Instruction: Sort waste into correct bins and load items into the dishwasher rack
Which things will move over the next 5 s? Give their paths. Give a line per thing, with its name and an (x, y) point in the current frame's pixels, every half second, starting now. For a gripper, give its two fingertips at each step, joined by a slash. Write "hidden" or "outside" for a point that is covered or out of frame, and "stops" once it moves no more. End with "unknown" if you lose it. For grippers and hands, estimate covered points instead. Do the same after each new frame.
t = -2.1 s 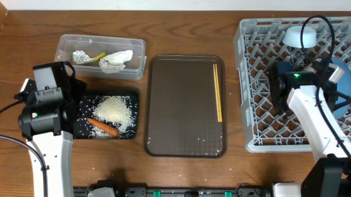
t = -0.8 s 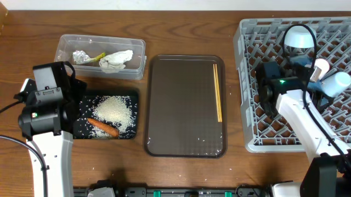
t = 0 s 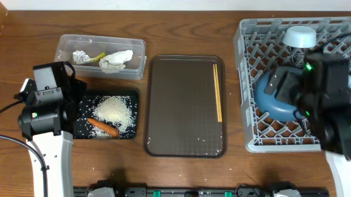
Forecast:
robot's right gripper: (270, 75)/(304, 86) (247, 92)/(274, 97) (208, 90)/(225, 90) (201, 93)/(215, 93) (203, 94)/(217, 95) (201, 94)/(218, 95) (205, 94)/(220, 95) stops

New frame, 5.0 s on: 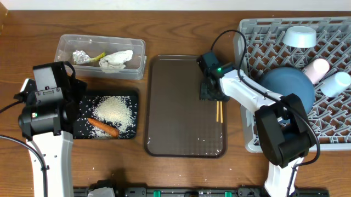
wooden chopstick: (218, 92) (218, 92) (213, 90) (228, 77) (254, 60) (254, 62) hidden hidden hidden hidden hidden
wooden chopstick: (221, 94) (221, 94) (221, 94) (221, 94) (221, 94) (221, 94) (221, 94) (221, 94) (221, 94) (219, 91) (215, 85)
robot's right gripper: (205, 95)/(219, 97) (208, 97)/(218, 98) (209, 97)/(209, 97) (225, 77)/(225, 77) (257, 65)/(257, 65) (248, 71)/(260, 70) (234, 70)/(250, 70) (207, 87)/(225, 88) (207, 99)/(222, 101) (207, 99)/(222, 101) (207, 100)/(210, 101)

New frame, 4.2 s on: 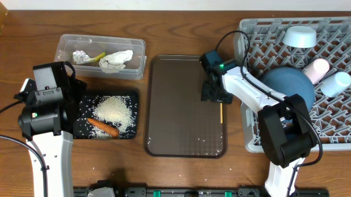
wooden chopstick: (221, 94) (217, 89) (213, 83) (214, 78) (234, 74) (251, 72) stops
robot's right gripper: (207, 98)/(222, 100) (206, 101)/(221, 102) (208, 101)/(208, 101) (217, 78)/(217, 78) (255, 64)/(256, 64) (245, 74)/(261, 75) (259, 85)/(279, 87) (258, 137)/(290, 138) (260, 147)/(292, 149) (256, 122)/(288, 115) (253, 114)/(283, 109)

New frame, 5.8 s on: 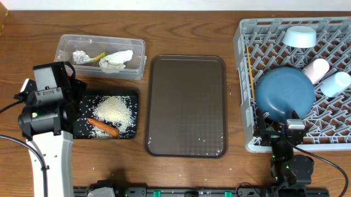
robot's left gripper: (57, 115)/(71, 86) (57, 115)/(71, 86) (57, 115)/(71, 86) (57, 115)/(71, 86) (65, 143)/(83, 116) (92, 117)/(116, 107) (97, 115)/(123, 110) (93, 113)/(122, 110) stops

